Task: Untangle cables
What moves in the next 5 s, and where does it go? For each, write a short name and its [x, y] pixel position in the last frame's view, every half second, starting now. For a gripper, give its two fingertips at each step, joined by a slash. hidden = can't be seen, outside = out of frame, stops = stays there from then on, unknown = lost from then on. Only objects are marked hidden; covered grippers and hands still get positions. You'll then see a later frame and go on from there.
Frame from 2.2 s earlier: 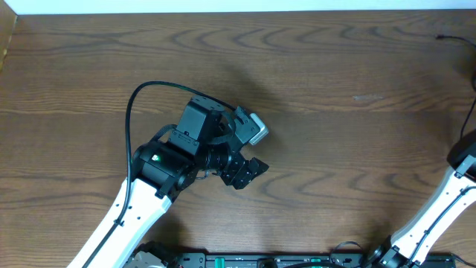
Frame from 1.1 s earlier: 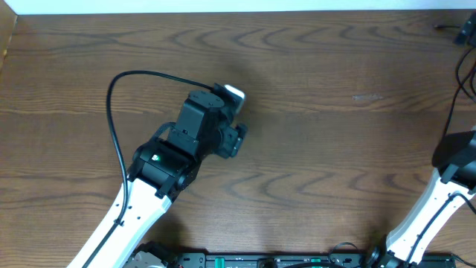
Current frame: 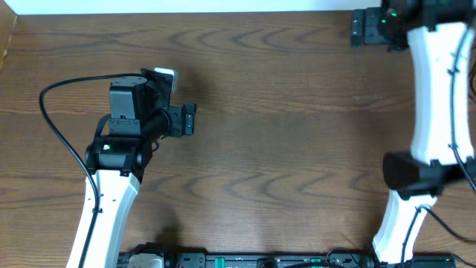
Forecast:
robot's left gripper: [161, 99]/[195, 105] [160, 99]/[194, 106] [170, 122]/[204, 133] [162, 157]/[198, 169] [161, 157]/[198, 168] [160, 157]/[199, 170] [160, 157]/[199, 170] [160, 157]/[199, 170] [157, 161]/[197, 174] [142, 176]/[183, 185] [146, 164]/[186, 170]
robot's right gripper: [356, 37]/[402, 36] [361, 88]/[407, 89] [369, 130]/[417, 134] [368, 142]/[412, 148] [374, 146]/[419, 155] [373, 150]/[418, 159] stops

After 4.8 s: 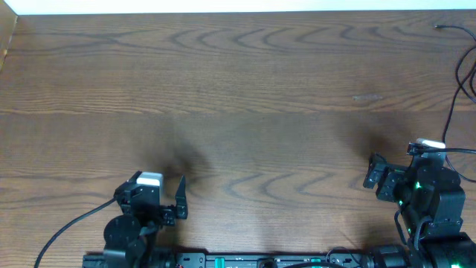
robot's left gripper: [142, 172]/[183, 178] [149, 155]/[188, 160] [150, 149]/[189, 155] [137, 151]/[176, 151] [133, 151]/[173, 151] stops
robot's right gripper: [372, 154]/[417, 162] [372, 154]/[417, 162] [372, 154]/[417, 162] [372, 154]/[417, 162] [372, 154]/[417, 162] [372, 154]/[417, 162] [372, 159]/[416, 168] [369, 148]/[414, 151] [363, 152]/[406, 155] [365, 148]/[409, 150] [366, 147]/[410, 150]

